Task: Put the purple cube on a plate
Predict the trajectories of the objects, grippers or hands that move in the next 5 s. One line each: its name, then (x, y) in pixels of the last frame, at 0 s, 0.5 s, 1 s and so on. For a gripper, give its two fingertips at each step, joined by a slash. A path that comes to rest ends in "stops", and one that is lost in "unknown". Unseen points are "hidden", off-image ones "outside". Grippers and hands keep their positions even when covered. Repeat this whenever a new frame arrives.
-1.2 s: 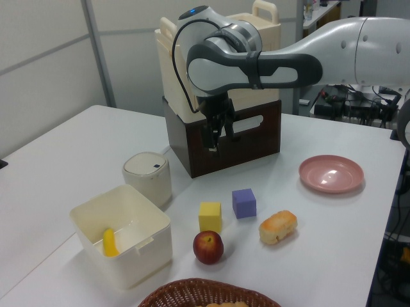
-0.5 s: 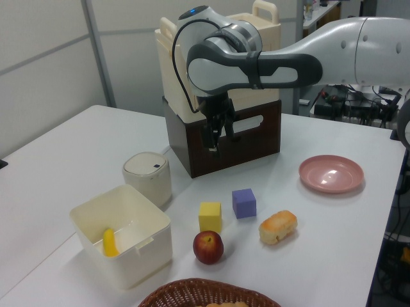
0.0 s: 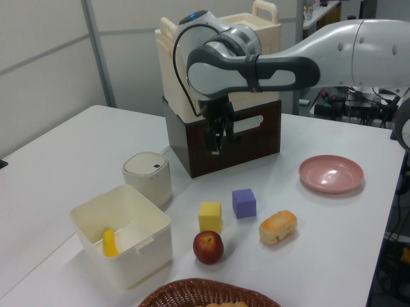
purple cube: (244, 203) (244, 203) (244, 203) (244, 203) (244, 203) (244, 203) (244, 203) (242, 198) (249, 186) (283, 164) (316, 154)
gripper: (231, 139)/(220, 158) (232, 160)/(224, 179) (221, 181)/(215, 201) (215, 194)/(208, 214) (219, 193)/(213, 212) (242, 180)/(241, 199) (255, 185)/(255, 204) (249, 192)/(250, 209) (251, 181)/(251, 192) (291, 158)/(290, 168) (328, 148)/(326, 156)

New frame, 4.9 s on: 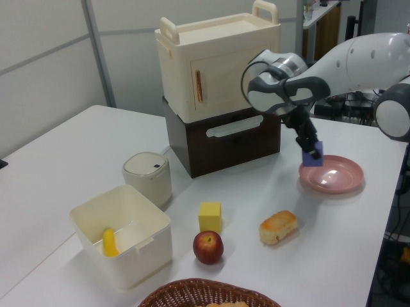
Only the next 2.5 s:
purple cube: (313, 154) (323, 155) (327, 175) stops
gripper: (320, 149)/(318, 158) (330, 147)/(329, 157) (312, 132)/(311, 147) (285, 118)/(286, 135) (265, 121)/(259, 138) (247, 124)/(232, 141)

